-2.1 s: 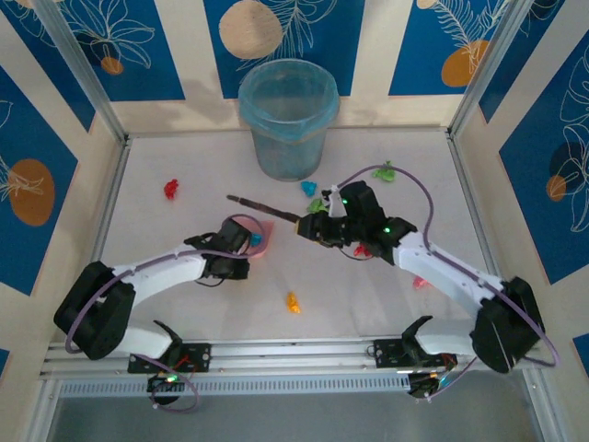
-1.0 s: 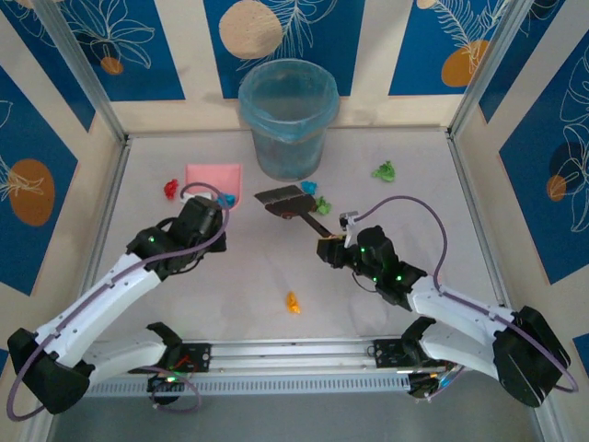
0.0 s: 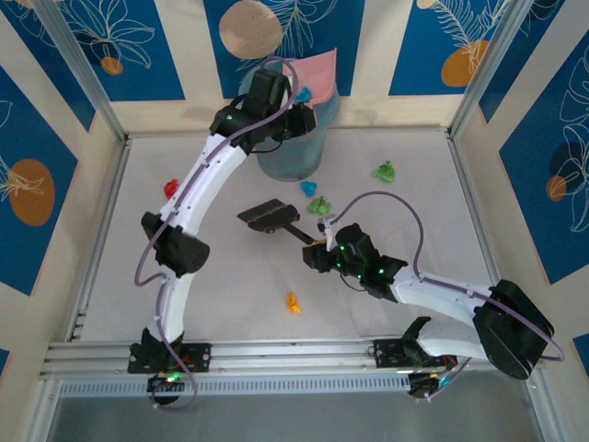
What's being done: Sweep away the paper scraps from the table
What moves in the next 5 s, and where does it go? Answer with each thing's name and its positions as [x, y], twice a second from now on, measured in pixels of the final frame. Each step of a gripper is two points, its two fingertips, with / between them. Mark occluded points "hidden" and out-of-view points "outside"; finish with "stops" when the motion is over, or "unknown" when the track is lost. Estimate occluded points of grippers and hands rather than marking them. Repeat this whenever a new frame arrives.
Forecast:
pink dustpan: [307, 84] [312, 71] [313, 56] [310, 45] [288, 84] [255, 128] [212, 164] [170, 199] [145, 220] stops
dark hand brush: [272, 218] [270, 219] [268, 220] [266, 221] [265, 222] [256, 216] [235, 201] [213, 186] [199, 179] [197, 188] [213, 202]
blue paper scrap: [303, 95] [306, 85] [307, 79] hidden hidden hidden hidden hidden hidden hidden hidden
red paper scrap: [171, 189] [171, 189] [171, 189] [171, 189] [171, 189] [171, 189] [171, 189] [171, 189] [174, 191] [182, 198] [205, 212]
robot's left gripper: [306, 123]/[311, 121] [319, 99]/[320, 95] [320, 85]/[320, 80] [319, 77]/[318, 73] [310, 90]/[310, 86] [241, 187]/[244, 184] [174, 255]/[179, 253] [167, 259]/[172, 257] stops
robot's right gripper: [304, 248]/[311, 245] [302, 249]/[309, 245] [300, 249]/[307, 245] [299, 250]/[306, 246] [298, 251]/[306, 247] [299, 251]/[306, 246] [298, 249]/[306, 245] [255, 215]/[264, 210] [216, 201]/[224, 197] [206, 207]/[213, 202] [236, 226]/[243, 220]

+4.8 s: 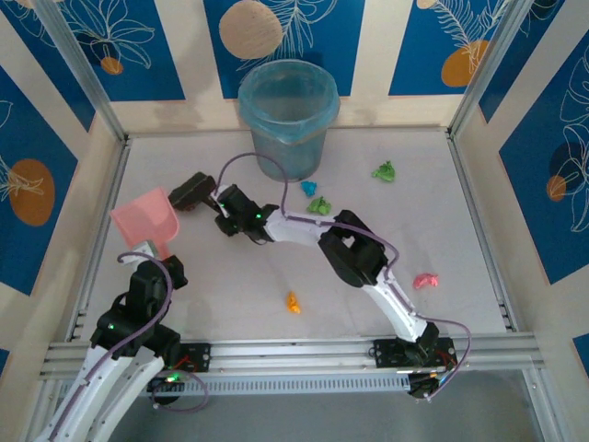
pink dustpan: [147, 222] [152, 220] [195, 222] [218, 246] [235, 264] [234, 263] [233, 257] [232, 252] [237, 215] [243, 178] [258, 137]
dark hand brush: [196, 192] [238, 216] [272, 208] [263, 196] [252, 192] [239, 209] [243, 218] [247, 227] [276, 213] [305, 199] [327, 190]
red paper scrap: [187, 203] [233, 226] [238, 227] [238, 227] [238, 227] [238, 227] hidden hidden hidden hidden hidden
robot's left gripper: [168, 261]/[173, 258] [172, 260]/[176, 257] [202, 259]/[207, 257] [224, 275]/[229, 274] [225, 299]/[230, 299] [226, 292]/[231, 291] [225, 284]/[230, 283] [224, 282]/[229, 282] [221, 280]/[226, 279] [218, 242]/[224, 242] [247, 179]/[252, 179]
robot's right gripper: [221, 219]/[229, 214] [264, 243]/[272, 238] [291, 235]/[300, 234] [304, 217]/[312, 218] [272, 210]/[281, 210] [261, 221]/[269, 223] [271, 243]/[278, 246] [280, 243]/[286, 247] [303, 232]/[309, 232] [320, 234]/[328, 233] [338, 231]/[346, 232]

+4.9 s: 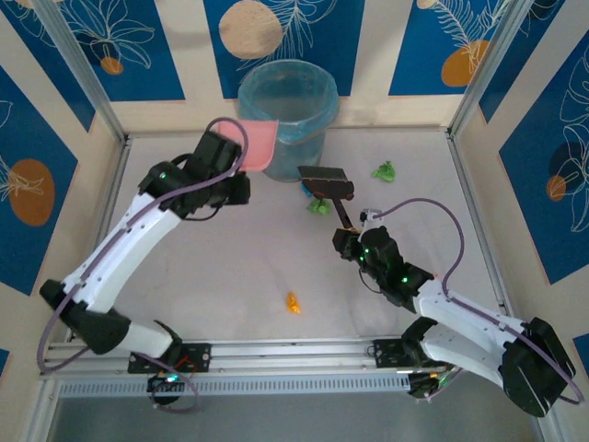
pink dustpan: [248, 148] [298, 90] [312, 79] [322, 67] [324, 53] [320, 48] [315, 46] [308, 73] [266, 176] [260, 234] [258, 262]
dark hand brush: [329, 188] [322, 196] [320, 195] [319, 197] [318, 197] [317, 198] [317, 197] [318, 196] [324, 187] [326, 189] [327, 192]
red paper scrap: hidden [293, 103] [306, 94] [315, 84] [318, 74] hidden hidden hidden hidden hidden hidden
robot's left gripper: [237, 189]/[243, 189] [292, 132]/[297, 132] [315, 117]/[319, 115] [332, 96]/[334, 92] [334, 87]/[334, 82] [328, 83]/[328, 78] [329, 77]/[328, 73] [317, 120]/[317, 116] [248, 231]/[253, 230] [227, 288]/[233, 289] [239, 291]/[244, 292]

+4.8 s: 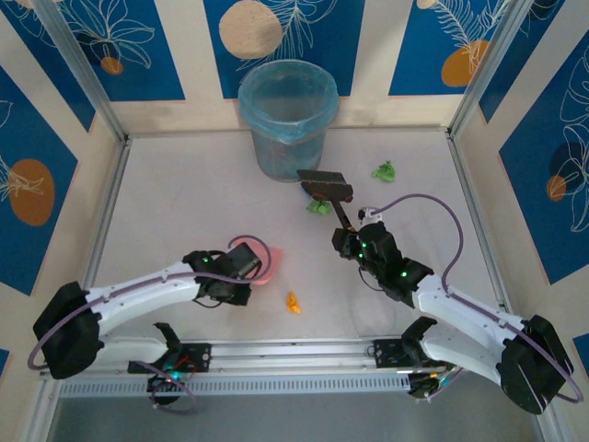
pink dustpan: [257, 264] [261, 260] [264, 255] [266, 253] [260, 246] [242, 229] [229, 236] [225, 242] stops
dark hand brush: [328, 191] [326, 193] [324, 196] [323, 198] [320, 197] [311, 193] [294, 214] [289, 259] [292, 290] [294, 295] [299, 263]
robot's left gripper: [237, 293]/[242, 295] [247, 285]/[252, 287] [239, 286]/[258, 293] [240, 284]/[255, 290] [245, 278]/[252, 281] [238, 268]/[245, 270] [213, 265]/[220, 265] stops
robot's right gripper: [338, 230]/[346, 231] [335, 232]/[344, 233] [334, 232]/[343, 233] [333, 232]/[342, 233] [333, 235]/[342, 236] [330, 233]/[339, 233] [314, 223]/[322, 225] [332, 276]/[339, 279] [334, 304]/[343, 309] [329, 304]/[337, 310] [330, 273]/[337, 279]

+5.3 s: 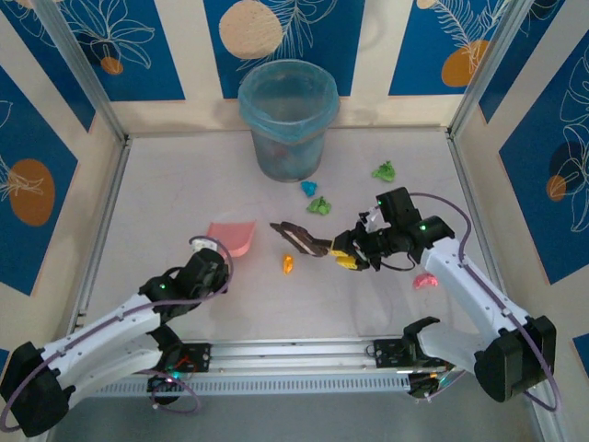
pink dustpan: [229, 241] [231, 245] [234, 256] [238, 264] [244, 269] [258, 268] [274, 266] [277, 262] [277, 258] [272, 249] [284, 192]
dark hand brush: [305, 240] [304, 227] [287, 248] [287, 252] [298, 233] [304, 224] [309, 217] [302, 220] [291, 225] [351, 193] [371, 202]
orange paper scrap: [288, 264] [288, 264] [288, 264] hidden [294, 235] [295, 234] [296, 234] [284, 244] [270, 257] [264, 249] [269, 208]
robot's left gripper: [215, 268]/[222, 268] [215, 271]/[222, 272] [217, 283]/[225, 283] [218, 291]/[226, 291] [222, 298]/[229, 300] [235, 303]/[241, 305] [251, 296]/[258, 299] [250, 292]/[257, 295] [252, 290]/[258, 293] [248, 284]/[255, 287] [260, 234]/[268, 237]
robot's right gripper: [330, 252]/[337, 259] [337, 244]/[342, 250] [328, 258]/[334, 264] [321, 261]/[328, 267] [329, 247]/[335, 253] [342, 231]/[347, 237] [339, 228]/[344, 235] [323, 239]/[328, 245] [329, 242]/[334, 248] [367, 221]/[372, 227] [375, 233]/[380, 239]

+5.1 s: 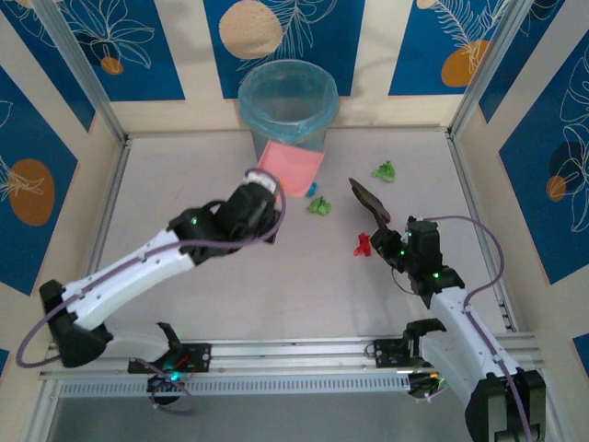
pink dustpan: [288, 170] [295, 111] [303, 64] [303, 56] [295, 52] [314, 60] [342, 102] [332, 186] [324, 248] [326, 264] [326, 264]
dark hand brush: [371, 203] [376, 198] [381, 193] [383, 192] [382, 193] [381, 194] [385, 196] [391, 197] [393, 194] [386, 197] [372, 204]
robot's left gripper: [266, 212]/[274, 215] [294, 124]/[302, 124] [303, 101]/[307, 96] [311, 86]/[311, 79] [308, 88]/[307, 81] [322, 85]/[320, 78] [345, 139]/[346, 134] [311, 230]/[315, 231] [289, 274]/[295, 279] [292, 286]/[296, 293] [292, 285]/[295, 291]
robot's right gripper: [375, 235]/[380, 241] [377, 231]/[383, 236] [379, 230]/[386, 235] [380, 230]/[387, 234] [379, 230]/[386, 235] [379, 230]/[386, 235] [381, 232]/[388, 236] [385, 232]/[392, 238] [389, 230]/[395, 236] [387, 221]/[393, 227] [378, 226]/[382, 234]

